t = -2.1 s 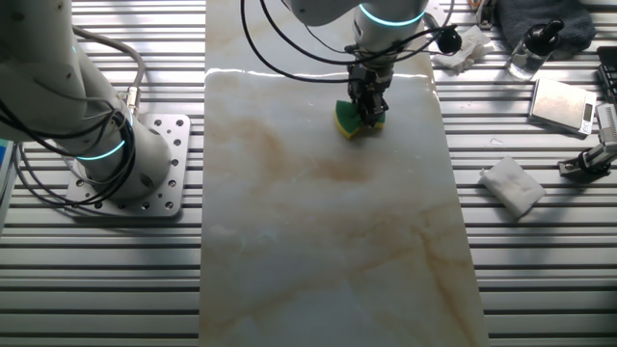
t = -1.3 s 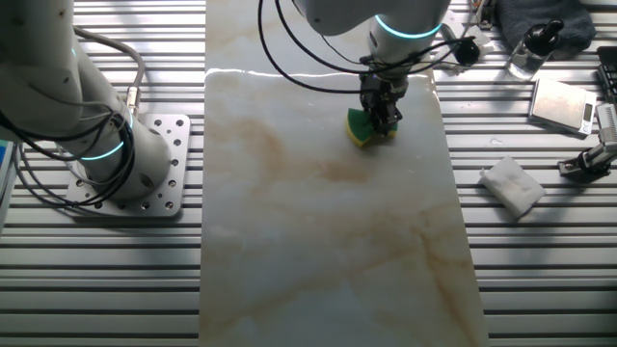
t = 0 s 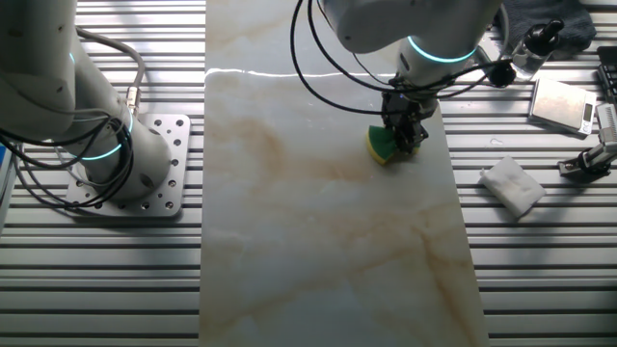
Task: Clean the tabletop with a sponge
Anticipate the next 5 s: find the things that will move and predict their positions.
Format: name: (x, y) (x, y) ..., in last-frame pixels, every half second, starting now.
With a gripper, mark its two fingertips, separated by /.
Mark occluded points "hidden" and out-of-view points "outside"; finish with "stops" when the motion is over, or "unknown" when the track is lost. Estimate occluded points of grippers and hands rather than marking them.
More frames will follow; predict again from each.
green and yellow sponge: (392, 143) (400, 146) (405, 149) (410, 152) (411, 150) (411, 143) (408, 134) (404, 125) (401, 112) (398, 101) (397, 105)
gripper: (389, 132)/(397, 148) (397, 134)/(405, 149) (404, 139)/(412, 154) (406, 141)/(415, 156) (407, 139)/(416, 155) (409, 133)/(417, 149) (406, 122)/(413, 138) (402, 113)/(408, 128) (399, 102)/(404, 117) (395, 89)/(399, 104) (392, 93)/(397, 108)

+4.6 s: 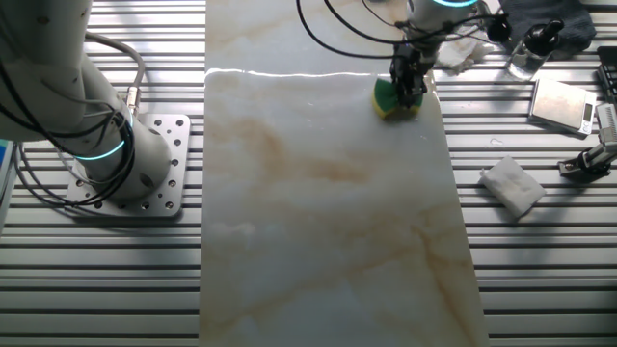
green and yellow sponge: (397, 98) (397, 107) (396, 120) (399, 133) (403, 141) (406, 147) (409, 153) (401, 152) (391, 150) (382, 145) (369, 140)
gripper: (395, 89)/(399, 104) (392, 93)/(397, 108) (393, 108)/(399, 124) (396, 122)/(403, 138) (400, 135)/(408, 151) (405, 142)/(413, 158) (406, 143)/(414, 160) (399, 141)/(406, 157) (387, 138)/(394, 155) (379, 134)/(386, 150) (365, 131)/(372, 147)

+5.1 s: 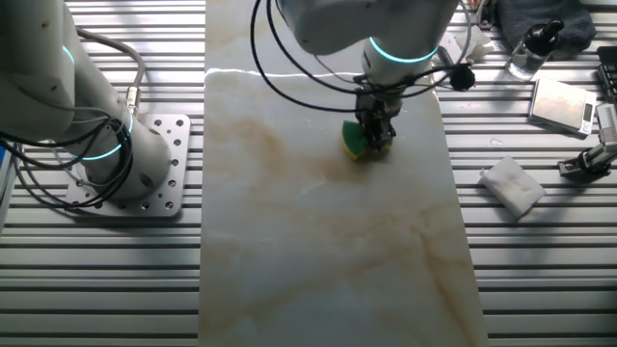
green and yellow sponge: (366, 139) (352, 135) (349, 128) (347, 120) (349, 111) (351, 100) (365, 96) (369, 103) (375, 118) (383, 128) (388, 142)
gripper: (360, 127)/(366, 143) (348, 125)/(354, 141) (338, 122)/(344, 138) (343, 112)/(348, 127) (346, 102)/(350, 117) (348, 94)/(352, 109) (363, 90)/(366, 105) (368, 98)/(373, 113) (372, 109)/(378, 125) (379, 120)/(386, 135) (385, 131)/(392, 147)

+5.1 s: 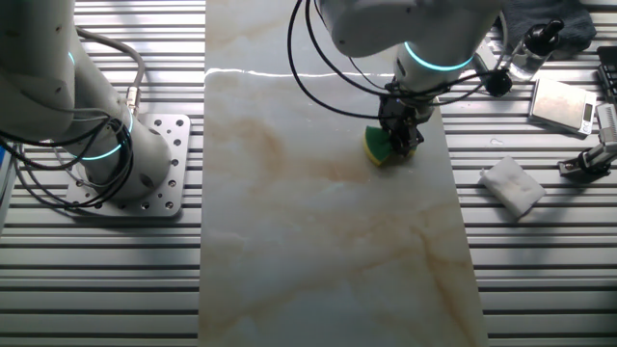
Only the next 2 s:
gripper: (386, 133)/(393, 149) (385, 134)/(393, 151) (384, 131)/(396, 155) (384, 129)/(396, 153) (382, 118)/(395, 144)

